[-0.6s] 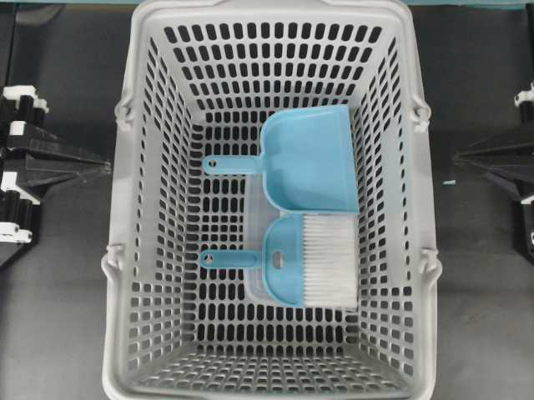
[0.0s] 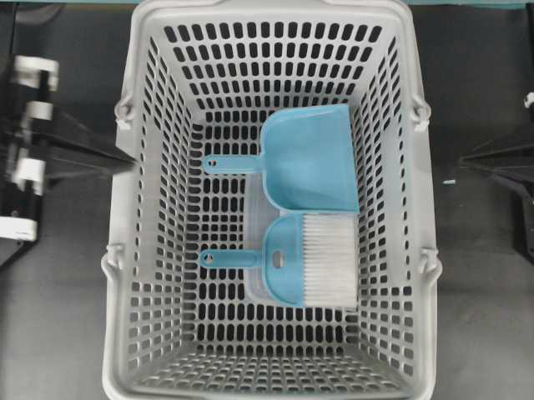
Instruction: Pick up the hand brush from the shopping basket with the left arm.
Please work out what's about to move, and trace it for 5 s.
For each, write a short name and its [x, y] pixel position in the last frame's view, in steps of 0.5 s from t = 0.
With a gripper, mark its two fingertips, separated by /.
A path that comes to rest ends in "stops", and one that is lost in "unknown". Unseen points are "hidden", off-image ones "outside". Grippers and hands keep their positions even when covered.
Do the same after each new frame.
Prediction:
blue hand brush with white bristles: [292, 260] [292, 260] [292, 260] [292, 260] [292, 260] [292, 263] [293, 268] [303, 266] [316, 237] stops
robot's left gripper: [145, 165]/[144, 172] [221, 199]/[220, 206] [241, 198]/[238, 262] [243, 231]/[241, 292] [236, 238]/[234, 294] [239, 241]/[238, 294] [237, 264]/[236, 283] [249, 263]/[247, 284] [251, 235]/[249, 260] [251, 231]/[249, 257] [255, 233]/[253, 258]
robot's right gripper: [476, 174]/[474, 162] [480, 197]/[474, 145] [480, 208]/[473, 137] [484, 208]/[476, 137] [482, 209]/[475, 139] [481, 208]/[474, 138] [479, 209]/[473, 141] stops

